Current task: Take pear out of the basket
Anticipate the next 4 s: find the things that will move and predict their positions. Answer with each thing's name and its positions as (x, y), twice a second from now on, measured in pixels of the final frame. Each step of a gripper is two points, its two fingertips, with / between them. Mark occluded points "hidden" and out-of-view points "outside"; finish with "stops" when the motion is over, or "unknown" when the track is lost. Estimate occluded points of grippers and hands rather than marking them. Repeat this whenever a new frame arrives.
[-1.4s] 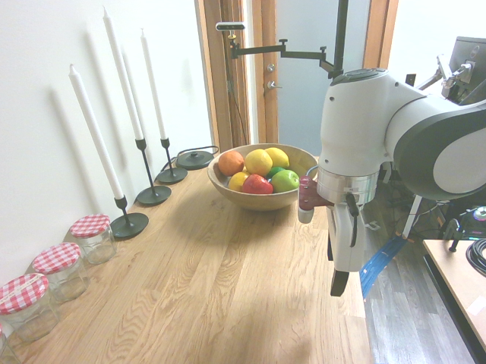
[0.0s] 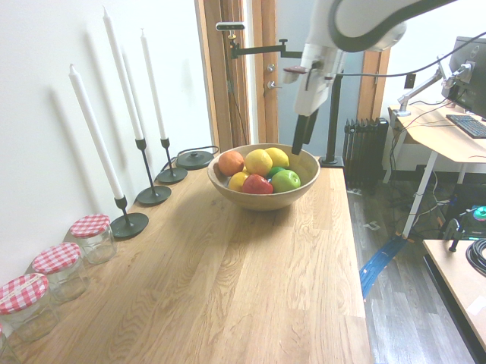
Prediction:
yellow pear: (258, 162) (258, 162) (260, 162) (260, 162) (256, 160) (248, 138) (241, 158) (237, 210) (233, 251)
gripper: (305, 142)/(297, 151) (276, 145)/(265, 154) (275, 158)/(263, 166) (269, 159)/(257, 168) (267, 160)/(259, 166) (259, 132)/(252, 138) (256, 161)/(252, 173) (248, 223)/(242, 240) (248, 243)/(241, 261)

